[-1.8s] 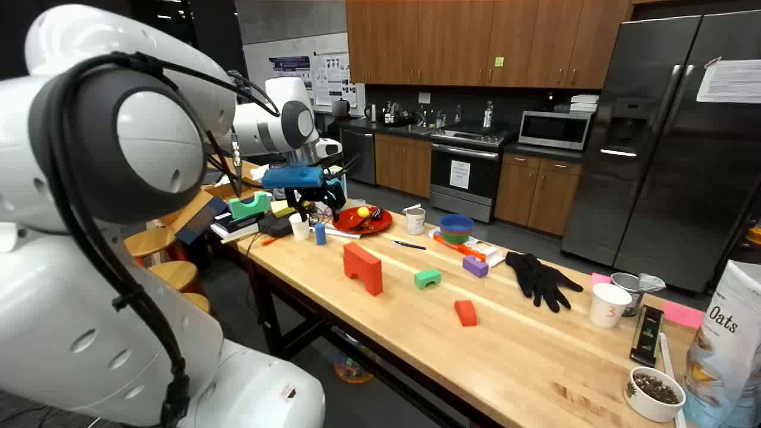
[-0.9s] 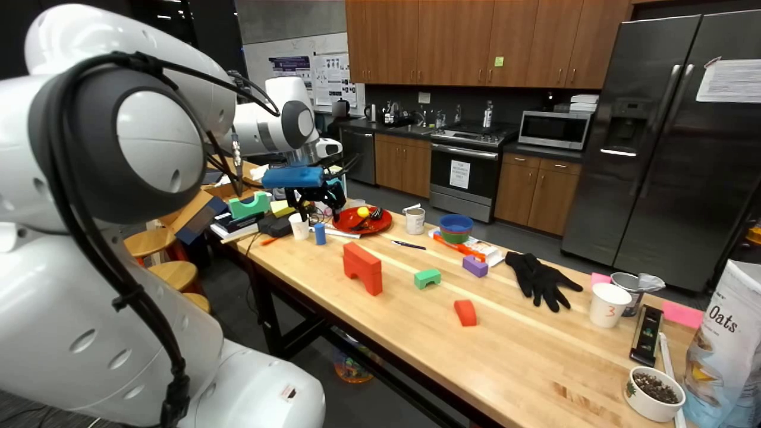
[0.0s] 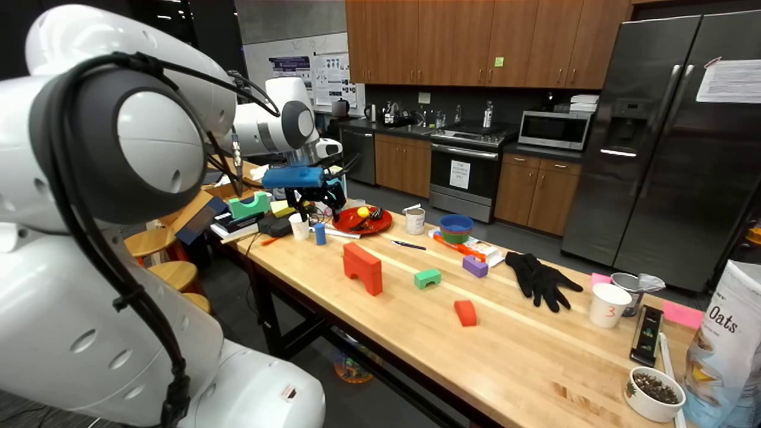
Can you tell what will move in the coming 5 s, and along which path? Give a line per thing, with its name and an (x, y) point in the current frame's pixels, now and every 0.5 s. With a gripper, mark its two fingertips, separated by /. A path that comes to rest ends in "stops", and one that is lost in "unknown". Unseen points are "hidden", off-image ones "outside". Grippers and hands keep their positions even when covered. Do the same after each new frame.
gripper: (338, 222)/(308, 222) (338, 222)/(308, 222) (339, 246)/(312, 238) (340, 287)/(317, 268) (348, 271)/(325, 250) (373, 282)/(353, 258) (414, 314)/(394, 278) (447, 323)/(419, 285) (449, 312)/(421, 276) (484, 316)/(456, 275) (488, 316)/(460, 274)

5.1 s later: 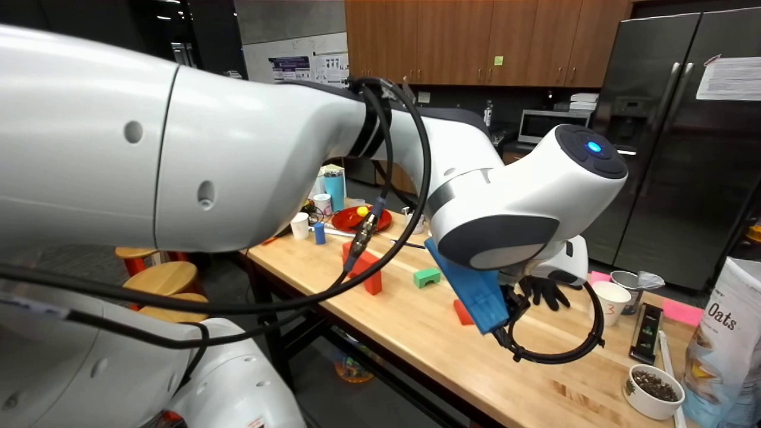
gripper: (488, 316)/(460, 274) (490, 315)/(462, 274) (550, 291)/(506, 257) (580, 226)/(529, 210) (581, 231)/(530, 214) (581, 231)/(529, 214) (581, 230)/(529, 214) (570, 192)/(521, 190) (532, 207)/(491, 206) (505, 230)/(467, 225) (514, 236)/(476, 231)

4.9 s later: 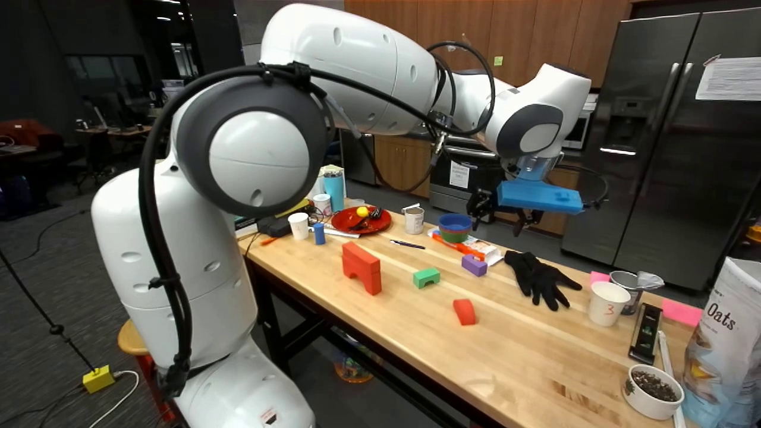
gripper: (513, 236)/(475, 231) (501, 248)/(465, 241) (493, 281)/(460, 268) (484, 288)/(454, 272) (478, 297)/(450, 280) (477, 307)/(450, 289) (493, 309)/(463, 296) (489, 306)/(459, 295) (485, 309)/(456, 298) (483, 311)/(455, 300) (478, 317)/(453, 306)

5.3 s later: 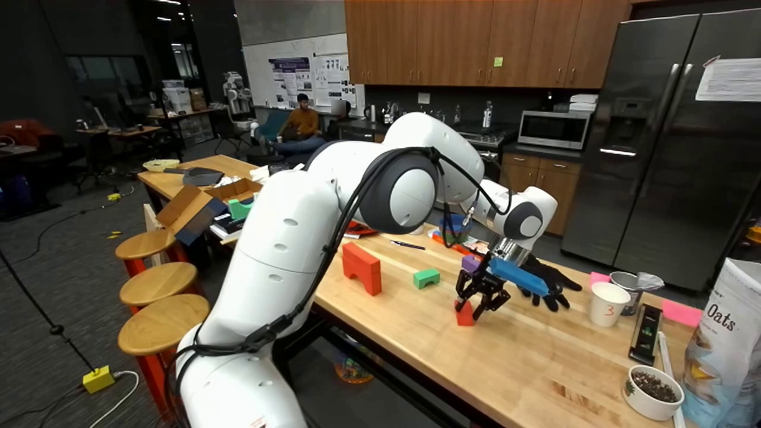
gripper: (474, 319)/(457, 311) (465, 317)/(463, 317) (465, 318)/(464, 318) (478, 324)/(462, 316) (485, 322)/(456, 309) (475, 316)/(447, 304) (465, 320)/(442, 308) (449, 323)/(439, 316) (462, 323)/(439, 309) (486, 310)/(455, 302) (487, 306)/(457, 302)

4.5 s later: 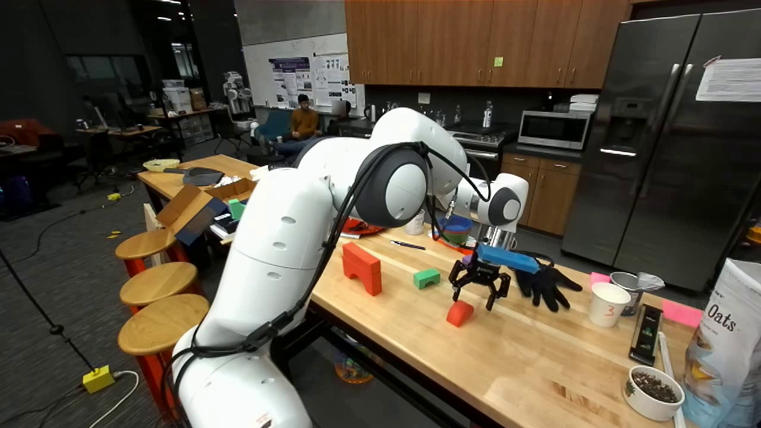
small red rounded block: (459, 314) (459, 314) (458, 315) (455, 317) (452, 317) (452, 317) (452, 317) (451, 318) (450, 319) (462, 319) (480, 317)
gripper: (487, 309)/(456, 302) (487, 306)/(457, 303) (487, 306)/(457, 303) (461, 306)/(434, 294) (458, 307)/(431, 294) (469, 309)/(439, 298) (474, 310)/(443, 300) (468, 313)/(441, 304) (457, 315)/(444, 309) (462, 314)/(449, 309) (494, 305)/(480, 304)

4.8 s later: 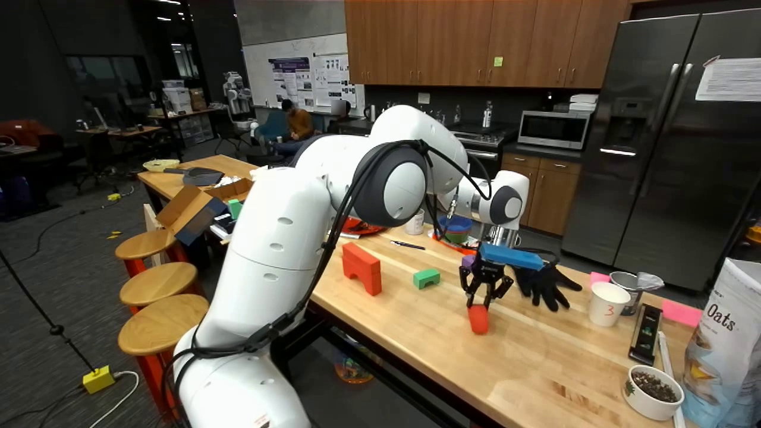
small red rounded block: (478, 319) (482, 316) (487, 313) (497, 272) (511, 207) (507, 175) (498, 174) (492, 172) (472, 162) (454, 152) (469, 150)
gripper: (483, 311)/(469, 308) (494, 303)/(480, 302) (494, 303)/(480, 302) (498, 281)/(484, 281) (514, 200)/(503, 205) (504, 169)/(496, 175) (497, 167)/(489, 173) (490, 165)/(483, 171) (457, 155)/(453, 161) (450, 146)/(448, 153) (465, 145)/(466, 151)

